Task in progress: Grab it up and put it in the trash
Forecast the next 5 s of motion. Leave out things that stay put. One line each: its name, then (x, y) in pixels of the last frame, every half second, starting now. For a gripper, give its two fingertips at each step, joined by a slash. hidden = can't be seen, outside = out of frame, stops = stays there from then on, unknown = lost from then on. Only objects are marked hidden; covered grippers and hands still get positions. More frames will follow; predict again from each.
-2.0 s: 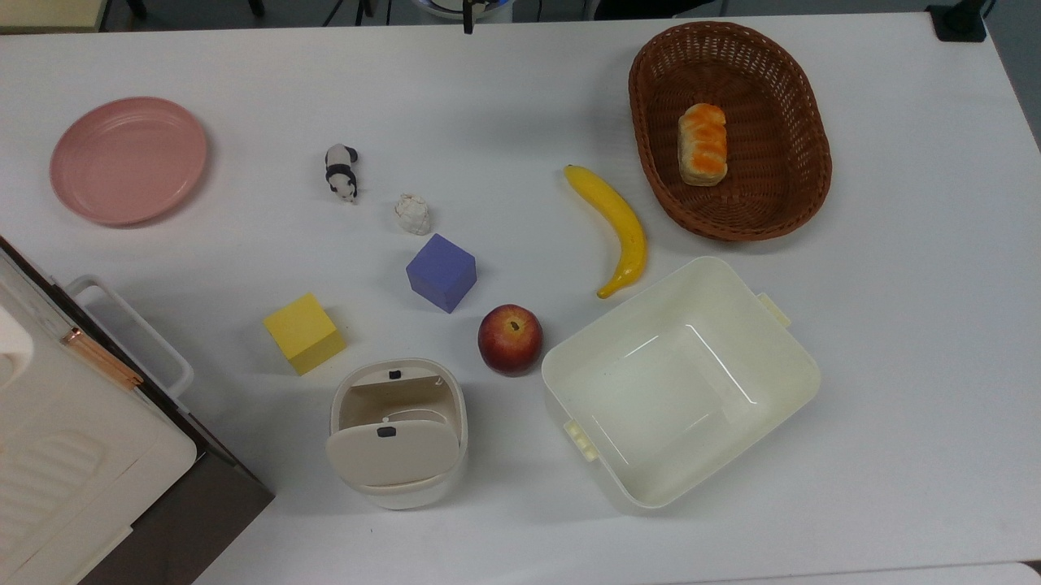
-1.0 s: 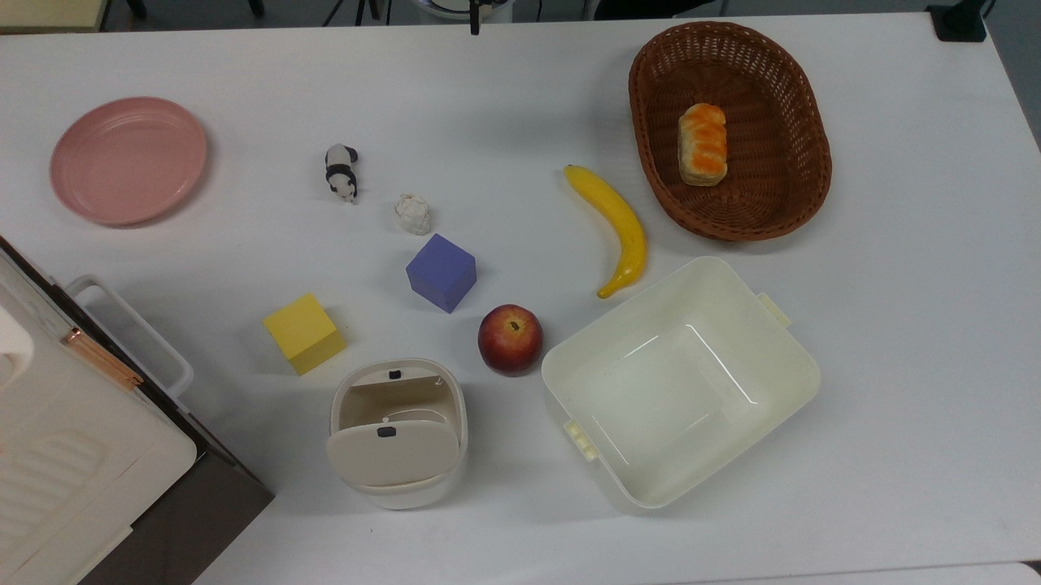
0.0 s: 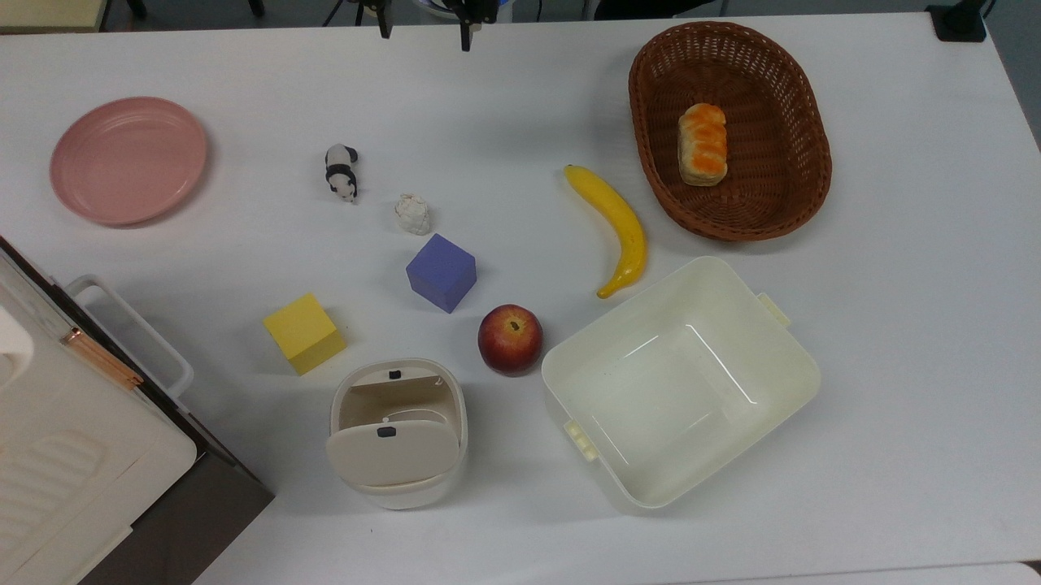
crumpled white paper ball: (413, 213) (413, 213) (413, 213) (413, 213) (413, 213) (413, 213) (413, 213) (406, 215) (399, 218) (386, 224) (366, 230)
gripper: (390, 33)/(463, 44) (379, 30)/(466, 44) (332, 120)/(411, 135) (348, 152)/(422, 165) (368, 180)/(438, 188) (374, 200)/(442, 207) (373, 204)/(440, 210) (386, 210)/(417, 213) (390, 212)/(413, 214) (381, 220)/(398, 222) (357, 224)/(375, 227)

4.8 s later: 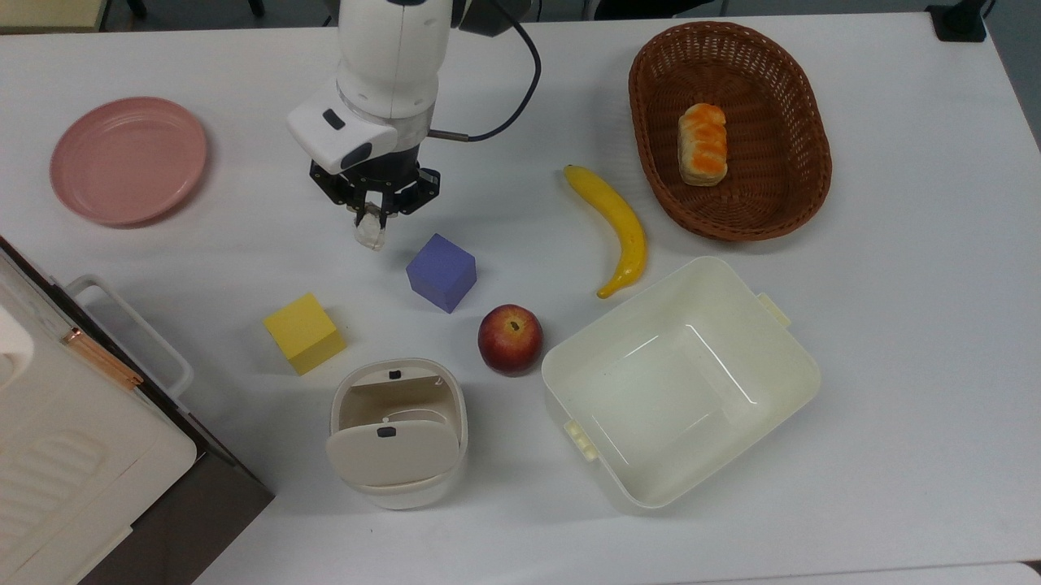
crumpled white paper ball: (371, 228) (357, 234) (364, 290) (370, 344) (370, 377) (376, 392) hidden (390, 419) stops
gripper: (363, 222)/(381, 224) (347, 227)/(367, 231) (357, 281)/(379, 285) (360, 339)/(384, 342) (358, 371)/(383, 373) (362, 385)/(392, 387) (337, 374)/(428, 382) (332, 333)/(427, 351) (358, 128)/(451, 152) outside/(454, 14) outside/(442, 6)

